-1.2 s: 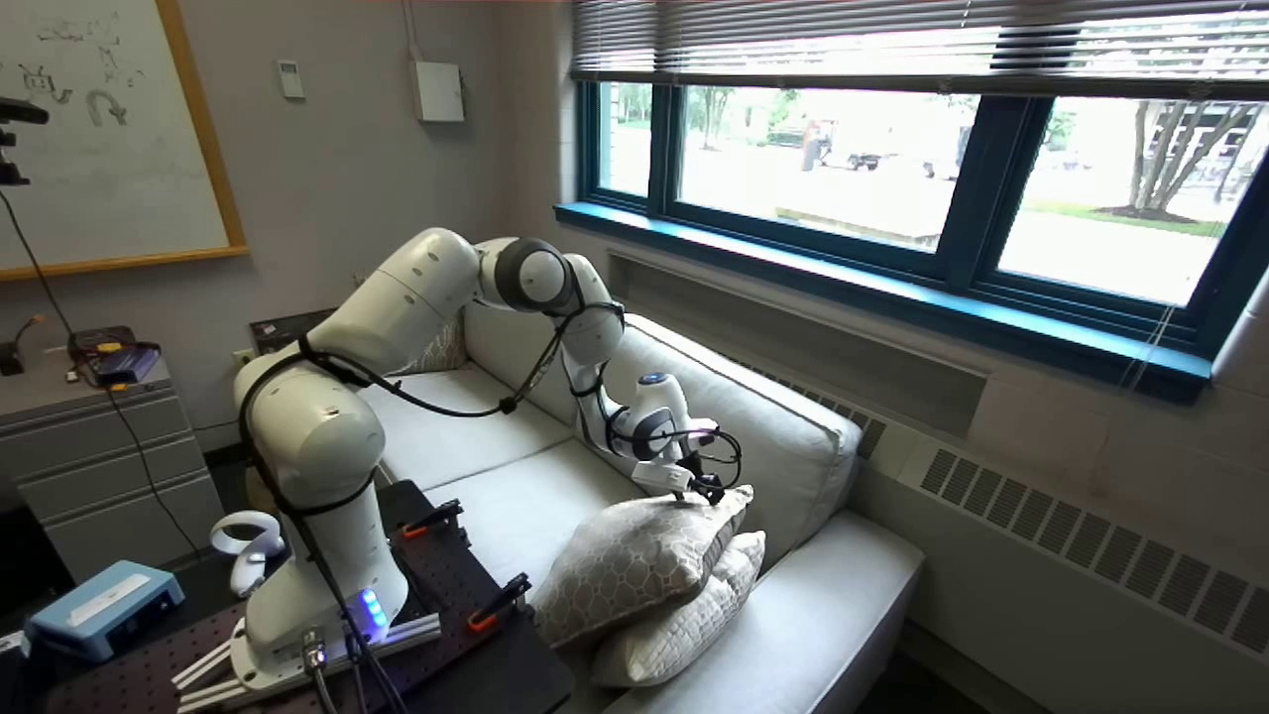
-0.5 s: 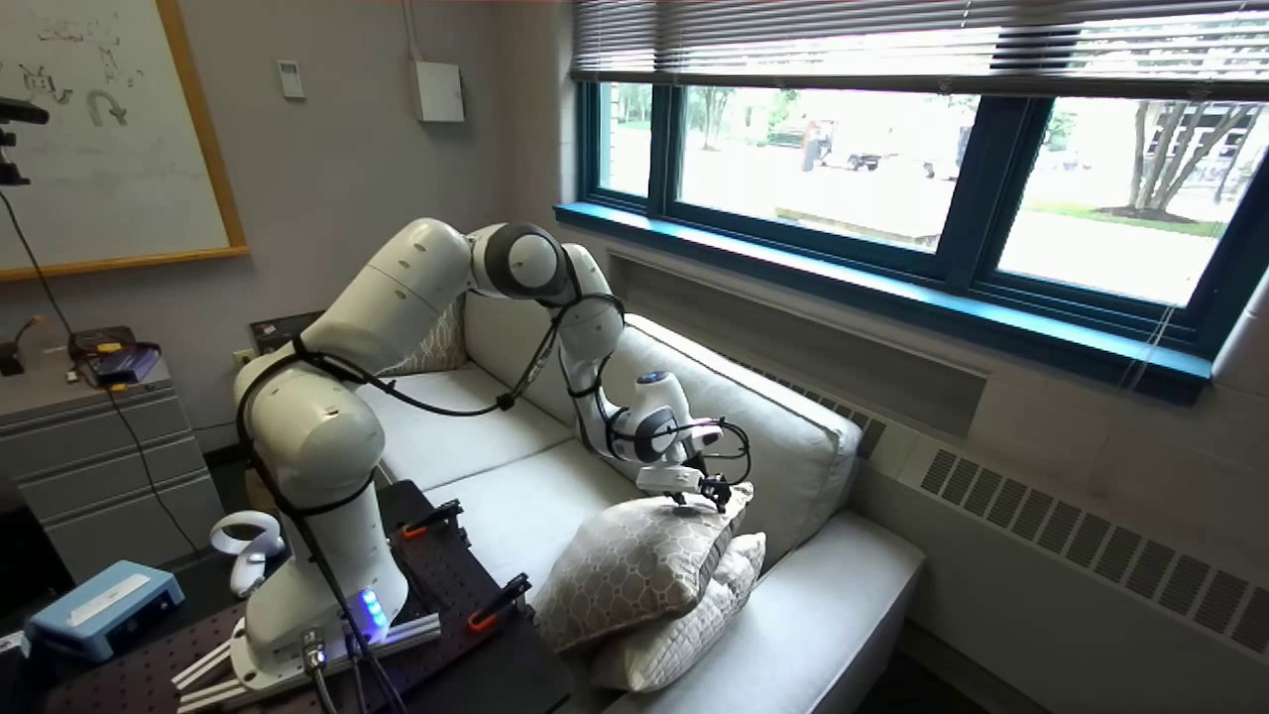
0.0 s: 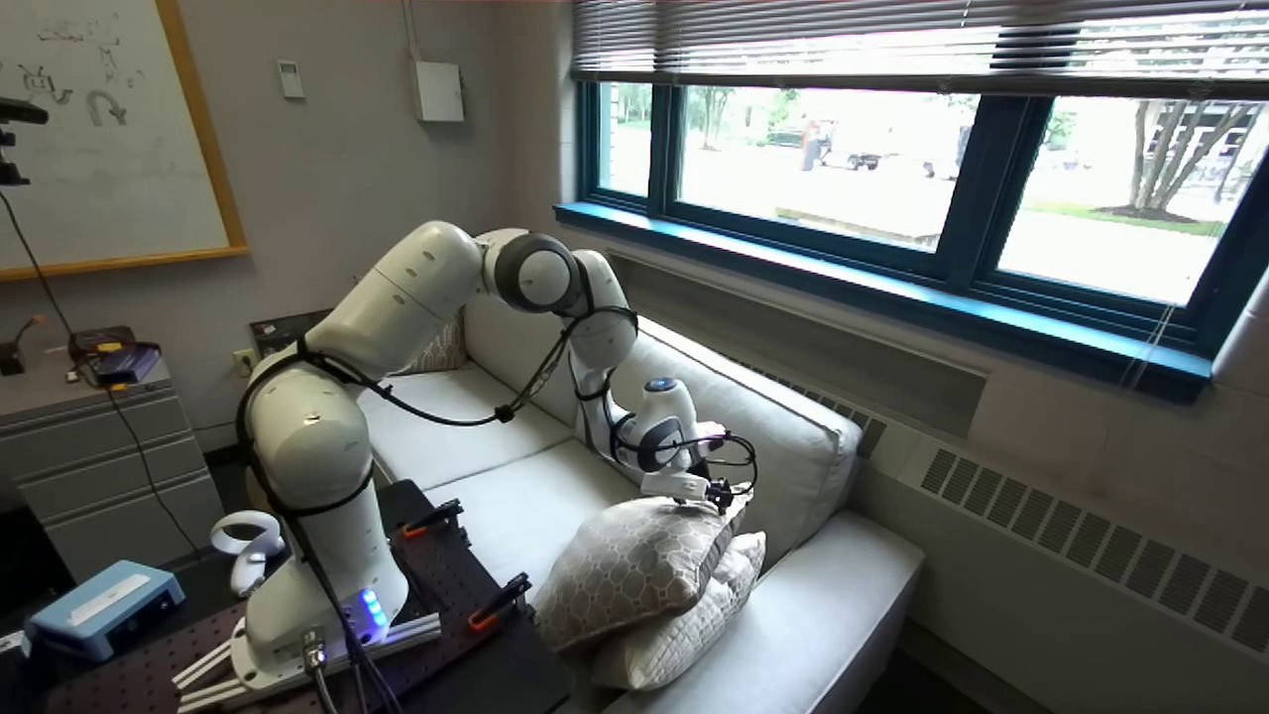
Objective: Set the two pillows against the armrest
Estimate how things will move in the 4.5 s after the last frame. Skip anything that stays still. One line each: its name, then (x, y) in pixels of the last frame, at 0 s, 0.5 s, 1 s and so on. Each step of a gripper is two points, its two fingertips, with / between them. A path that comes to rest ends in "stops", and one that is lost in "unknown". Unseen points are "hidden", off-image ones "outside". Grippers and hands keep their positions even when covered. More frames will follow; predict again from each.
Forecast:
gripper: (723, 517)/(687, 511) (719, 491)/(684, 491) (725, 493)/(689, 496) (733, 517)/(694, 517) (733, 540)/(695, 533) (718, 530)/(702, 525) (712, 508)/(712, 508) (713, 489)/(712, 489) (717, 470)/(717, 470) (716, 458)/(716, 457)

